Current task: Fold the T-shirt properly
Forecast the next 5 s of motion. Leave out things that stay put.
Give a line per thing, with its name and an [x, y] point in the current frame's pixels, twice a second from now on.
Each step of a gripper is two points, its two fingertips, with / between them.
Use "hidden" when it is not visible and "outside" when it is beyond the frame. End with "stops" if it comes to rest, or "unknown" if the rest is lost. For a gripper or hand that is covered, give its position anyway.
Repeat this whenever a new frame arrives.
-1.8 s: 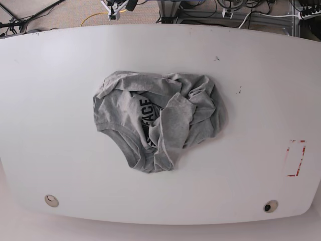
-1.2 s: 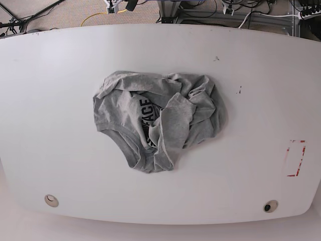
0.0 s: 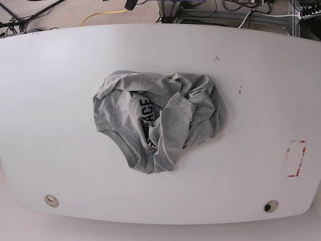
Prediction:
robot's left gripper: [261, 4]/[241, 0] [273, 8]/[251, 3] [283, 21]/[258, 16] [285, 48]/[259, 45] [277, 81]/[245, 77] [266, 85]/[235, 76] [265, 80]/[234, 71] [265, 79]/[235, 70] [265, 81]/[235, 72] [261, 109]/[230, 104] [244, 116]/[215, 112]
robot's right gripper: outside outside [119, 11]/[113, 13] [119, 43]/[112, 44] [122, 85]/[104, 89] [106, 129]/[89, 131] [102, 128]/[87, 131] [106, 123]/[92, 126] [107, 123]/[102, 124] [105, 123]/[105, 123] [105, 122]/[104, 122]

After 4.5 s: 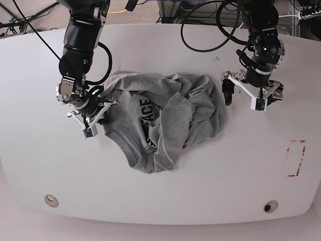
grey T-shirt with black lettering: [160, 115] [159, 115] [157, 117] [158, 118] [159, 118] [156, 122] [152, 126] [152, 126] [153, 126] [155, 126] [156, 154]
robot's left gripper: [260, 111]/[230, 107] [241, 115]/[213, 111] [230, 121]/[204, 118] [216, 119]/[215, 119] [225, 114]/[225, 114] [238, 135]/[237, 135] [250, 135]/[229, 127] [232, 129]/[209, 122] [220, 127]/[213, 125] [220, 135]/[220, 135] [245, 167]/[244, 167]
robot's right gripper: [105, 123]/[105, 123] [105, 122]/[104, 122] [103, 122]/[103, 122] [103, 120]/[102, 120] [98, 130]/[97, 130] [85, 167]/[84, 167] [81, 173]/[80, 174] [87, 166]/[86, 166] [88, 162]/[87, 162] [90, 159]/[89, 159] [71, 199]/[70, 199]

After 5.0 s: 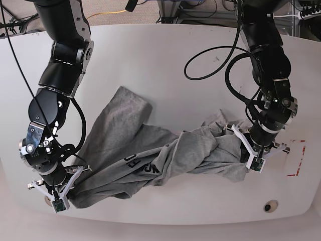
grey T-shirt with black lettering: [156, 151] [161, 189] [175, 150] [177, 125] [179, 104] [181, 100] stops
robot's left gripper: [244, 164]/[243, 164] [267, 194]/[267, 194] [265, 149]/[264, 149] [265, 103]/[265, 103] [268, 81]/[267, 81] [269, 74]/[268, 74] [270, 74]/[270, 74] [270, 74]/[270, 74] [270, 75]/[270, 74] [270, 75]/[270, 74] [276, 81]/[265, 74]
robot's right gripper: [73, 196]/[72, 196] [48, 221]/[47, 221] [56, 168]/[55, 168] [71, 113]/[71, 113] [76, 86]/[75, 86] [83, 78]/[82, 78] [90, 75]/[81, 76] [89, 87]/[80, 88] [83, 111]/[74, 111] [93, 113]/[85, 112] [103, 114]/[101, 114]

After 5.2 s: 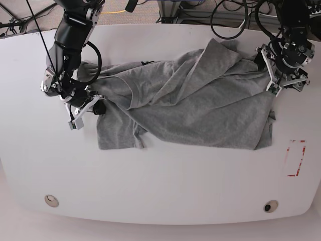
grey T-shirt with black lettering: [183, 98] [183, 98] [183, 98] [183, 98] [183, 98] [184, 98] [191, 95] [202, 102] [217, 111] stops
robot's left gripper: [282, 87]/[261, 74] outside/[300, 105] [317, 127]/[295, 127] [293, 126]/[274, 128] [276, 132]/[259, 136] [259, 134]/[254, 135] [267, 127]/[266, 127] [279, 142]/[278, 142] [285, 167]/[284, 167] [284, 146]/[283, 146] [285, 142]/[284, 142]
robot's right gripper: [102, 114]/[102, 114] [101, 113]/[101, 113] [100, 114]/[100, 114] [100, 113]/[99, 113] [98, 113]/[98, 113] [98, 113]/[98, 113] [97, 113]/[97, 113] [87, 128]/[87, 128] [68, 159]/[68, 159] [109, 143]/[93, 144] [127, 138]/[111, 138]

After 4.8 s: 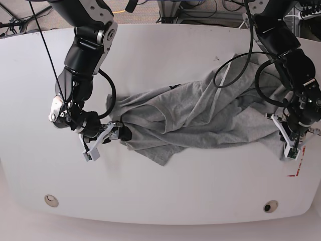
grey T-shirt with black lettering: [216, 112] [216, 112] [216, 112] [216, 111] [212, 133] [187, 183] [187, 207] [193, 196] [194, 173] [176, 134] [183, 129]
robot's left gripper: [284, 143]/[283, 143] [288, 144]/[287, 144] [287, 141]/[286, 141] [290, 143]/[289, 143] [296, 171]/[295, 171] [301, 229]/[299, 229] outside outside [295, 193]/[294, 193] [282, 130]/[281, 130] [264, 89]/[263, 88]
robot's right gripper: [126, 140]/[109, 142] [134, 132]/[118, 133] [140, 135]/[131, 136] [130, 137]/[130, 137] [103, 171]/[102, 171] [60, 231]/[59, 231] outside outside [45, 216]/[44, 216] [51, 153]/[51, 153] [74, 102]/[74, 102]

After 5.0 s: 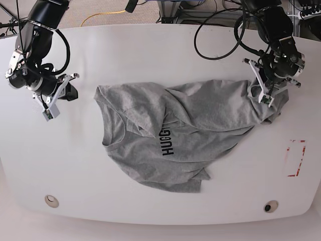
grey T-shirt with black lettering: [183, 129] [188, 124] [191, 120] [191, 120] [191, 120] [189, 113] [184, 96] [185, 92] [187, 91] [190, 90] [190, 90]
robot's left gripper: [264, 89]/[263, 88] [267, 67]/[266, 67] [272, 67]/[271, 67] [273, 72]/[272, 72] [277, 74]/[276, 73] [280, 73]/[279, 72] [289, 50]/[288, 49] [289, 49]/[284, 47] [307, 59]/[289, 53] [320, 73]/[301, 70] outside/[310, 73]
robot's right gripper: [74, 102]/[74, 102] [94, 93]/[82, 98] [141, 103]/[124, 117] [159, 113]/[144, 128] [146, 120]/[144, 121] [123, 96]/[122, 97] [102, 62]/[101, 63] [103, 55]/[88, 61] [109, 81]/[88, 89] [111, 107]/[91, 115] [114, 138]/[96, 142]

